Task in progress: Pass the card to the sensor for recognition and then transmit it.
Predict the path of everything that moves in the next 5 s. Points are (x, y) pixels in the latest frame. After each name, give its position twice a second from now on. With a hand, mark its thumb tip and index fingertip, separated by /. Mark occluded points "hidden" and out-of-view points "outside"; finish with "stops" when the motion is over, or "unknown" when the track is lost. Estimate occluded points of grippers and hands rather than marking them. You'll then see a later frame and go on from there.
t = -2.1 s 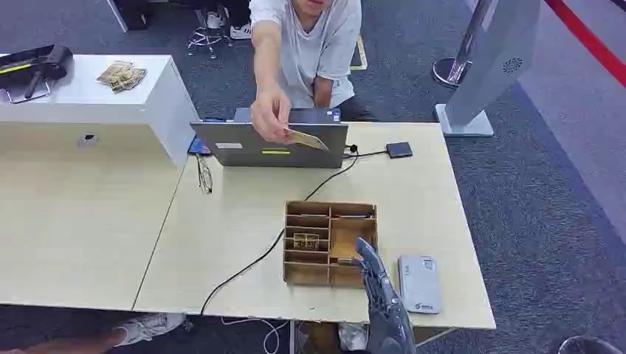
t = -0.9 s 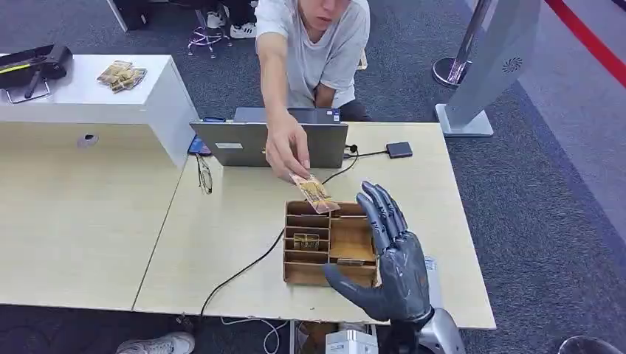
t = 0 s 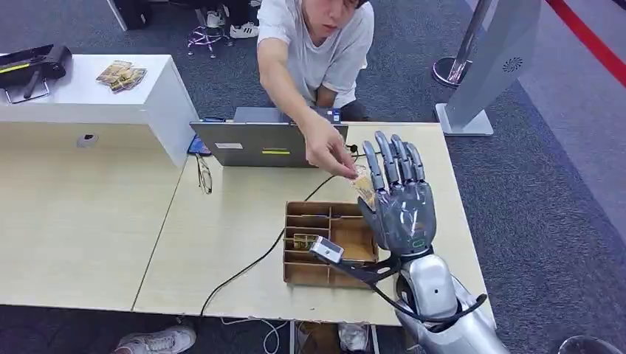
yellow printed card: (366, 188) (357, 189) (363, 185) hidden (346, 187) (336, 221) (358, 265) (378, 273) (414, 283) (430, 288) (429, 285)
five-fingered robot hand: (360, 199)/(366, 143) (364, 205)/(362, 140) (360, 189)/(357, 163) (356, 181)/(352, 174) (350, 189)/(345, 182) (351, 223)/(347, 215) (372, 265)/(365, 258) (387, 274)/(382, 264) (424, 284)/(422, 273) (440, 290)/(441, 278) (437, 287)/(442, 275)
human hand on the left: (353, 167)/(355, 176) (349, 168)/(345, 176) (351, 167)/(350, 178) (320, 135)/(301, 163) (232, 91)/(222, 104) (219, 104)/(211, 119) (207, 120)/(194, 135) (207, 120)/(193, 136) (218, 114)/(198, 123) outside outside

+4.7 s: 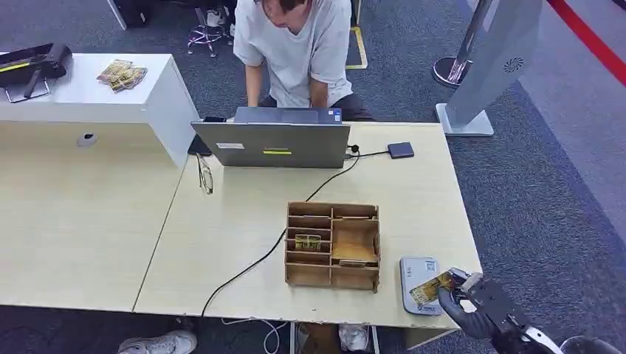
yellow printed card: (432, 288) (426, 283) (420, 274) (420, 272) (423, 273) (421, 272) (419, 270) (414, 268) (402, 268) (390, 268) (387, 267)
five-fingered robot hand: (442, 289)/(444, 278) (434, 285)/(440, 274) (428, 278)/(435, 264) (427, 276)/(434, 260) (429, 276)/(437, 261) (424, 275)/(431, 261) (417, 274)/(424, 261) (410, 273)/(417, 261) (403, 272)/(410, 258) (397, 270)/(404, 256) (395, 268)/(402, 254)
human hand on the left: outside outside outside outside (316, 104)/(310, 110) (316, 95)/(313, 101) (315, 84)/(317, 91) (313, 75)/(317, 84) (305, 76)/(306, 87) (298, 76)/(294, 91) (292, 76)/(284, 90)
human hand on the right: outside outside outside outside (324, 107)/(326, 111) outside outside outside outside (368, 98)/(379, 115) (360, 102)/(372, 118)

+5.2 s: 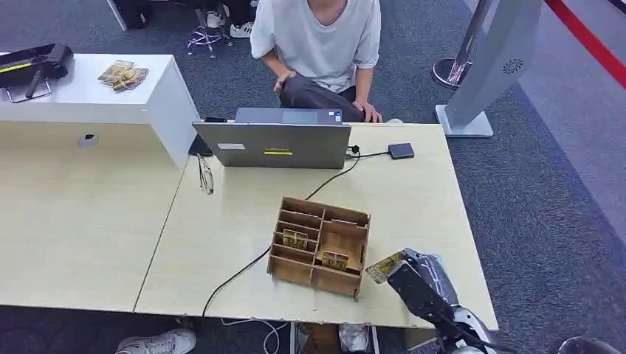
yellow printed card: (387, 266) (370, 245) (354, 223) (343, 166) (349, 131) hidden (351, 81) (319, 93) (309, 96) stops
smartphone: (202, 141) (202, 141) (202, 141) (202, 141) (202, 141) (202, 141) (202, 141) (202, 141) (206, 133) (220, 105) (235, 80)
five-fingered robot hand: (395, 268)/(403, 253) (380, 246)/(383, 233) (366, 223)/(364, 212) (354, 169)/(358, 153) (362, 138)/(369, 108) (373, 146)/(387, 83) (340, 150)/(371, 82) (326, 200)/(369, 116) (361, 274)/(382, 173) (368, 287)/(366, 215) (355, 257)/(359, 225)
human hand on the left: (291, 75)/(281, 89) (285, 86)/(275, 97) (279, 96)/(270, 105) (278, 98)/(268, 107) (277, 98)/(268, 107) (276, 99)/(267, 107) (278, 93)/(269, 101) (234, 103)/(217, 103) (228, 115)/(203, 112) (235, 96)/(212, 91) (255, 80)/(234, 78)
human hand on the right: (355, 106)/(368, 120) (359, 83)/(365, 103) (362, 61)/(362, 86) (350, 78)/(345, 114) (349, 117)/(356, 141) (376, 130)/(386, 135) (344, 95)/(343, 79) (323, 89)/(312, 100) (311, 91)/(301, 103) (313, 91)/(302, 102) (318, 95)/(308, 102)

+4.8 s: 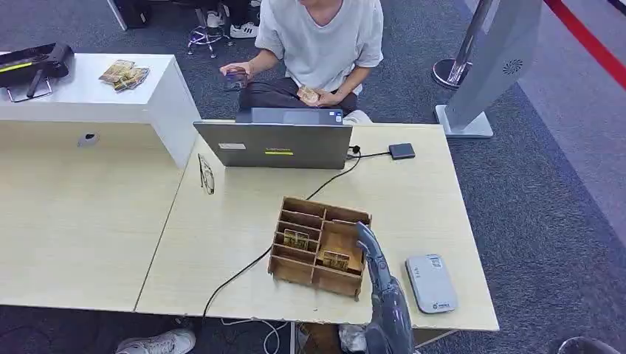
five-fingered robot hand: (359, 244)/(359, 224) (348, 275)/(360, 227) (338, 305)/(361, 229) (320, 302)/(354, 224) (322, 278)/(353, 207) (335, 251)/(355, 187) (342, 238)/(350, 179) (344, 237)/(346, 178) (346, 236)/(346, 178) (346, 234)/(345, 180) (346, 233)/(343, 190)
human hand on the left: (246, 75)/(223, 71) (269, 88)/(251, 89) (291, 101)/(279, 106) (294, 104)/(286, 110) (295, 105)/(288, 111) (296, 106)/(290, 111) (297, 106)/(290, 111) (298, 106)/(291, 111) (300, 106)/(293, 111) (303, 103)/(308, 107) (306, 102)/(317, 105)
human hand on the right: (315, 92)/(302, 100) (322, 99)/(316, 106) (328, 106)/(330, 112) (330, 108)/(333, 113) (330, 108)/(333, 113) (330, 108)/(334, 113) (330, 108)/(334, 113) (331, 108)/(335, 114) (331, 107)/(337, 114) (337, 108)/(343, 118) (346, 110)/(350, 121)

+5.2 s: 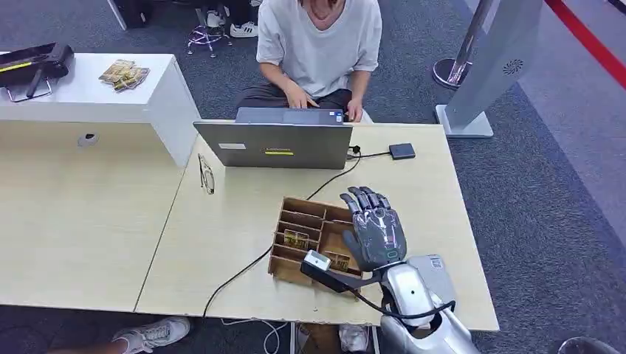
yellow printed card: (344, 222) (344, 222) (344, 222) (344, 222) (344, 222) (344, 221) (343, 217) (342, 214) (342, 206) (344, 198) (344, 193)
five-fingered robot hand: (346, 233)/(342, 196) (346, 233)/(342, 198) (347, 234)/(343, 202) (348, 234)/(343, 204) (349, 233)/(345, 206) (350, 231)/(348, 210) (348, 225)/(346, 208) (346, 219)/(343, 207) (346, 211)/(344, 202) (347, 202)/(345, 193) (347, 197)/(346, 189)
human hand on the left: (306, 103)/(318, 106) (308, 102)/(319, 106) (310, 102)/(322, 105) (314, 101)/(326, 103) (318, 100)/(328, 107) (321, 101)/(329, 107) (326, 100)/(327, 107) (331, 99)/(325, 108) stops
human hand on the right: (349, 111)/(352, 121) (353, 111)/(357, 121) (356, 113)/(361, 122) stops

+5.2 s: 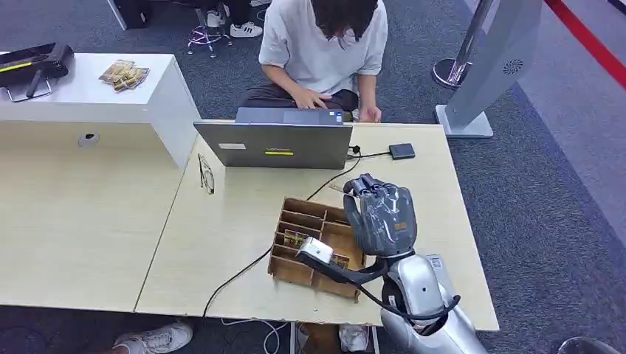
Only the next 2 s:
yellow printed card: (344, 192) (350, 158) (355, 125) (357, 109) hidden
five-fingered robot hand: (347, 197)/(346, 188) (354, 166)/(354, 157) (361, 136)/(361, 126) (366, 113)/(367, 99) (350, 125)/(354, 66)
human hand on the left: (331, 97)/(326, 108) (330, 92)/(324, 108) (330, 87)/(322, 109) (357, 103)/(349, 116) (355, 67)/(356, 77)

